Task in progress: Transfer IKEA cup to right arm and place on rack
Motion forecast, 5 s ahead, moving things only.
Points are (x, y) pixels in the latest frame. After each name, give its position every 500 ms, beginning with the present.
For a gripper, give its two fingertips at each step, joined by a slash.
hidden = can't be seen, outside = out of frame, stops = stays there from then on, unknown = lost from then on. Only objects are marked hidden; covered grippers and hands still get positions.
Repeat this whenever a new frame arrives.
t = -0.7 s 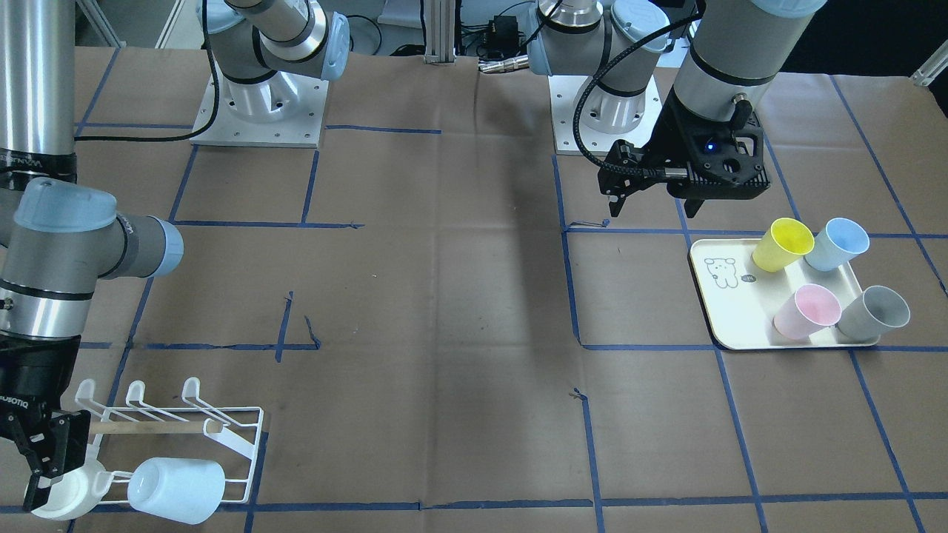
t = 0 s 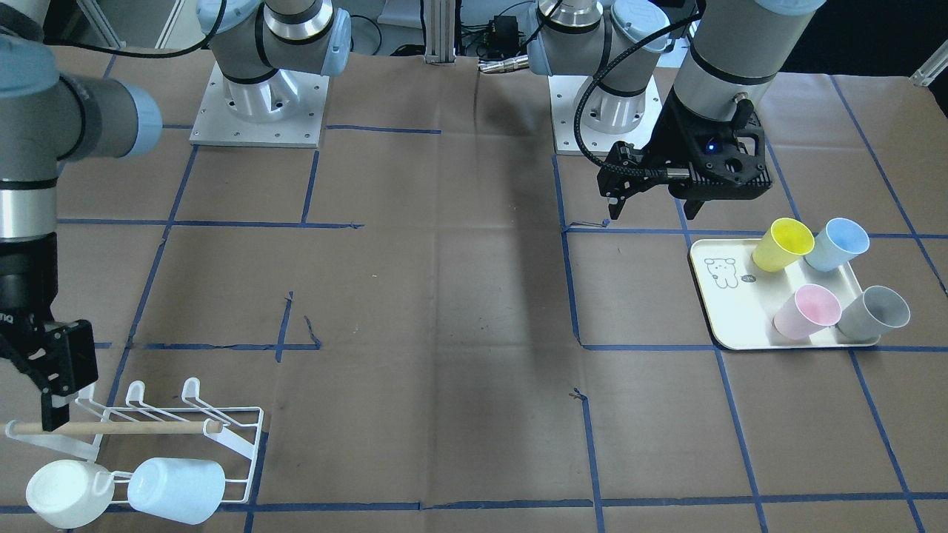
robot's right gripper: (56, 425)/outside (178, 297)/(97, 285) (229, 168)/(154, 159) (287, 140)/(215, 134) (293, 157)/(222, 150) (279, 158)/(208, 151) stops

